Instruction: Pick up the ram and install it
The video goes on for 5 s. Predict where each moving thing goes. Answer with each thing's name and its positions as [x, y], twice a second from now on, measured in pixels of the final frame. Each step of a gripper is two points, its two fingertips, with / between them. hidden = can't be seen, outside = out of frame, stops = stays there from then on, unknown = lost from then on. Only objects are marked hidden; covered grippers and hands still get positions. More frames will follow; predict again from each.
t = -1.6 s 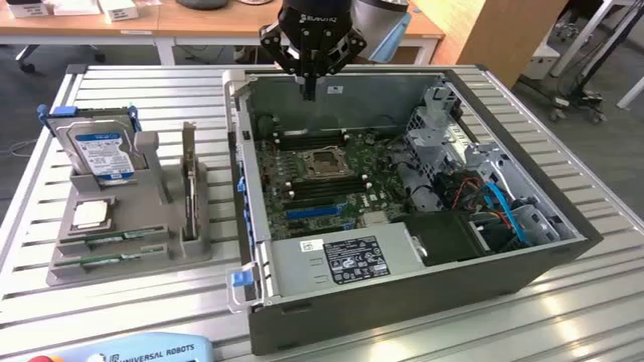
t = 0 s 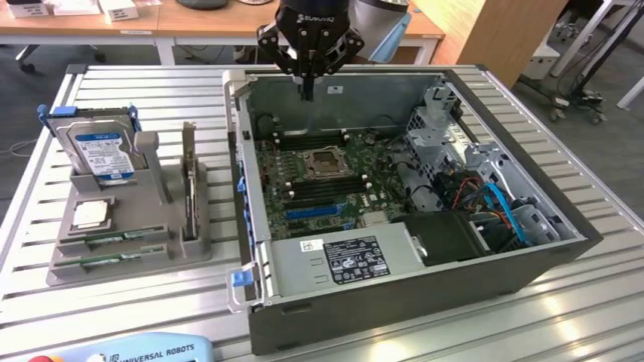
gripper: [306, 97]/[306, 97] [300, 97]/[300, 97] [291, 97]/[291, 97] [282, 98]/[282, 98] [274, 98]/[274, 98] [260, 99]/[260, 99] [247, 100]/[247, 100] [234, 101]/[234, 101] [222, 101]/[222, 101] [208, 102]/[208, 102] [185, 103]/[185, 103]

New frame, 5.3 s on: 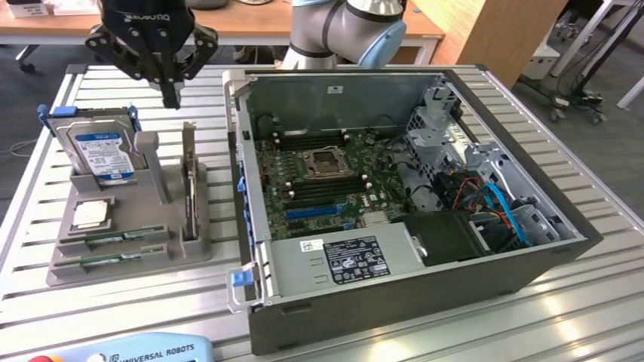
gripper: [176, 103]/[176, 103] [162, 104]/[162, 104] [151, 105]/[151, 105] [138, 105]/[138, 105] [125, 106]/[124, 106] [113, 107]/[113, 107] [102, 108]/[102, 108] [100, 108]/[100, 108] [99, 109]/[99, 109] stops

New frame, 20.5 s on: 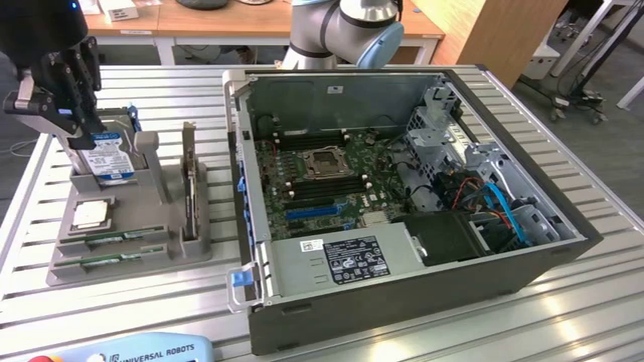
gripper: [91, 135]/[87, 143] [93, 131]/[85, 146] [93, 131]/[85, 146] [93, 132]/[85, 147] [92, 135]/[84, 150] [91, 138]/[83, 154] [90, 141]/[82, 157] [90, 144]/[82, 160] [90, 145]/[82, 162] [92, 149]/[84, 165] [94, 153]/[86, 169]

